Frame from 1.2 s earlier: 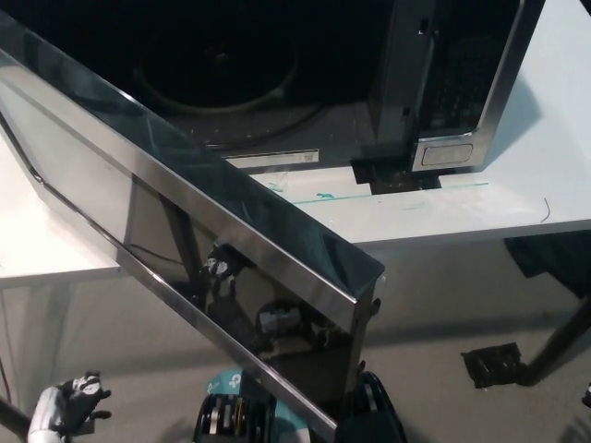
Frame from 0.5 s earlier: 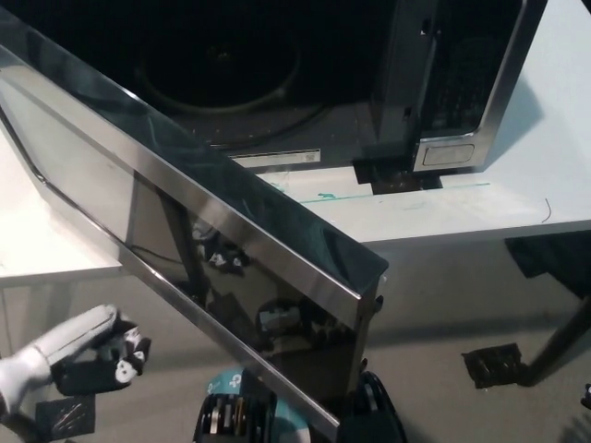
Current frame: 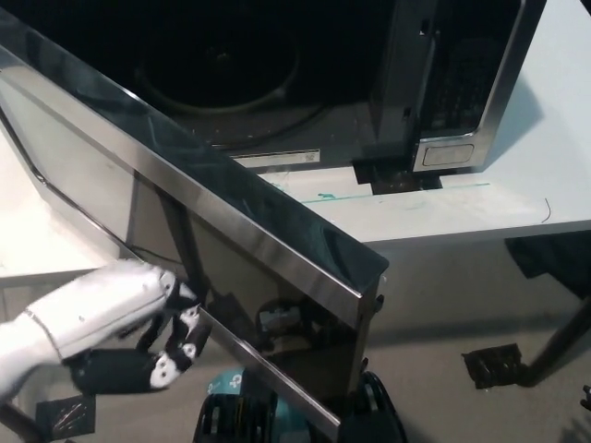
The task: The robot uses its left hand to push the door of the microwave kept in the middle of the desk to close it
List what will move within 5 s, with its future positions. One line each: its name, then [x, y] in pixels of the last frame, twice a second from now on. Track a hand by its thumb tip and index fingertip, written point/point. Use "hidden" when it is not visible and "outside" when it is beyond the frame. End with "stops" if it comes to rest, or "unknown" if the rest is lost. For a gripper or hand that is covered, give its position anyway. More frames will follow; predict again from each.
black and steel microwave door: [186, 213] [218, 171] [210, 98] [213, 93] [214, 87] [209, 86] stops
left hand: [205, 322]/[189, 315] [220, 222]/[213, 202] [223, 155]/[215, 138] [220, 133]/[211, 115] [218, 125]/[210, 109] [201, 122]/[192, 104] [158, 217]/[144, 217] [135, 289]/[122, 294] [118, 342]/[106, 350] [87, 337]/[81, 349] [71, 339]/[66, 349]
right hand: outside outside outside outside outside outside outside [587, 404]/[579, 418] [584, 395]/[576, 409] [584, 378]/[573, 391] [585, 363]/[571, 373]

